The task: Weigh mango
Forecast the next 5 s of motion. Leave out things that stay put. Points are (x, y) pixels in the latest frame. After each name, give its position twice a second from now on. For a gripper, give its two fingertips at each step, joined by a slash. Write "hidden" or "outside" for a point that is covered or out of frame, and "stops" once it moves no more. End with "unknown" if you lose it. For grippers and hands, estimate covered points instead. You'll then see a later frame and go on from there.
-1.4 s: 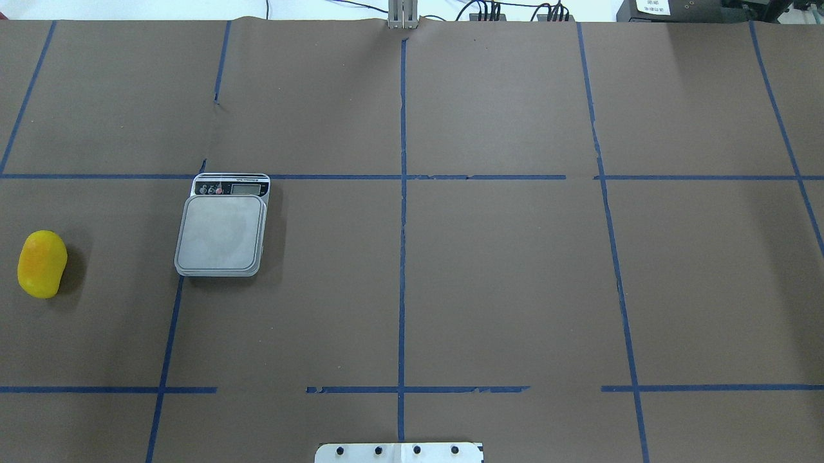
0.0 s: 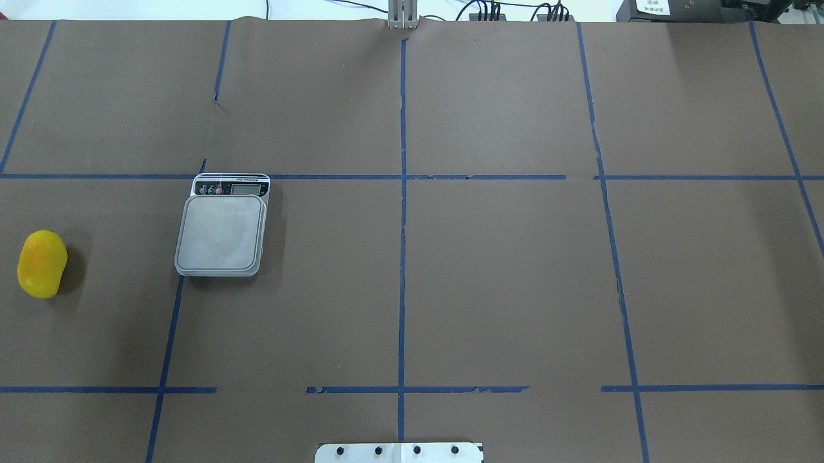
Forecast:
yellow mango: (41, 264) (41, 264) (41, 264) (41, 264) (43, 264) (88, 233) (133, 202) (169, 191) (195, 209) stops
robot's left gripper: outside outside/(45, 233) (17, 259)/(64, 254) (26, 268)/(70, 264) (36, 267)/(66, 265) (33, 253)/(65, 249) (103, 187)/(137, 183) (170, 198)/(203, 196) (191, 216)/(222, 215) (188, 217)/(219, 216) (166, 195)/(216, 194)

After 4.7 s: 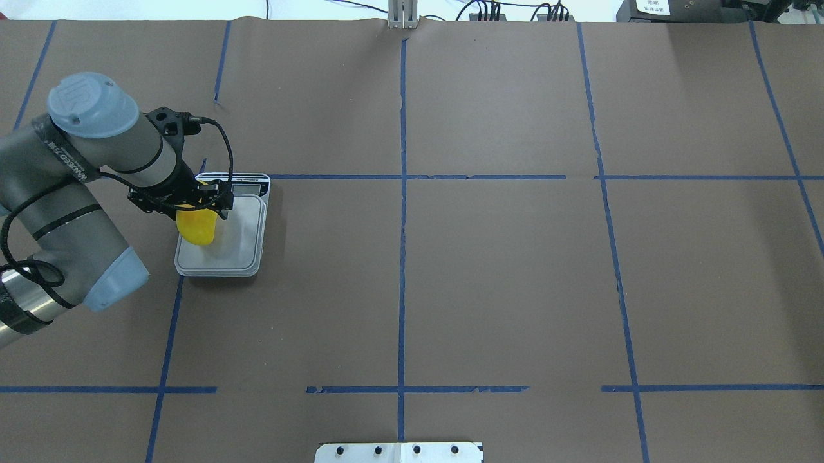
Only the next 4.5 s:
robot's left gripper: (181, 214)/(222, 214) (137, 168)/(191, 166) outside/(62, 111) outside outside outside stops

